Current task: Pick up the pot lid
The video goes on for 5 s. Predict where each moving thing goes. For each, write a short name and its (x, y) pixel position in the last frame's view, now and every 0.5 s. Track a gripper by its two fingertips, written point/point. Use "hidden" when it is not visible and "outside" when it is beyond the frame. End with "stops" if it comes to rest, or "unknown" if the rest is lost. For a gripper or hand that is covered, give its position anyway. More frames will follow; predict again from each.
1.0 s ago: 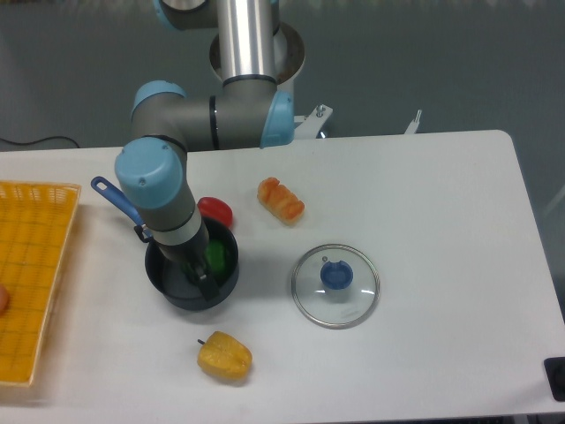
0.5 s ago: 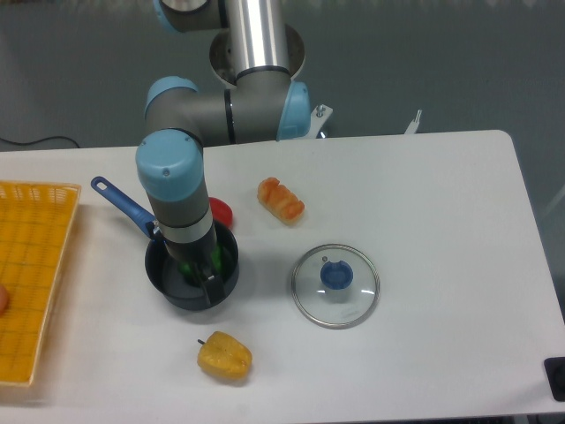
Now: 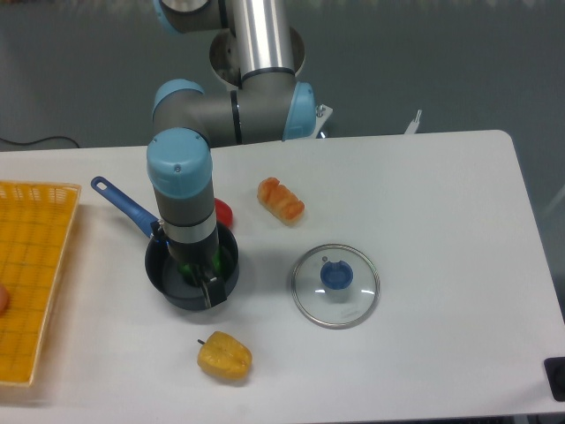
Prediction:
glass pot lid with blue knob: (335, 285) (335, 285) (335, 285) (335, 285) (335, 285) (335, 285) (335, 285) (335, 285) (336, 285) (329, 285) (311, 284)
gripper: (212, 303)/(189, 264) (215, 306)/(184, 271) (247, 315)/(217, 279) (301, 310)/(294, 265) (322, 313)/(321, 268) (339, 306)/(340, 262) (336, 297)/(337, 254) (334, 292)/(335, 256) (335, 289)/(335, 262) (336, 288)/(336, 264) (310, 287)/(309, 262)

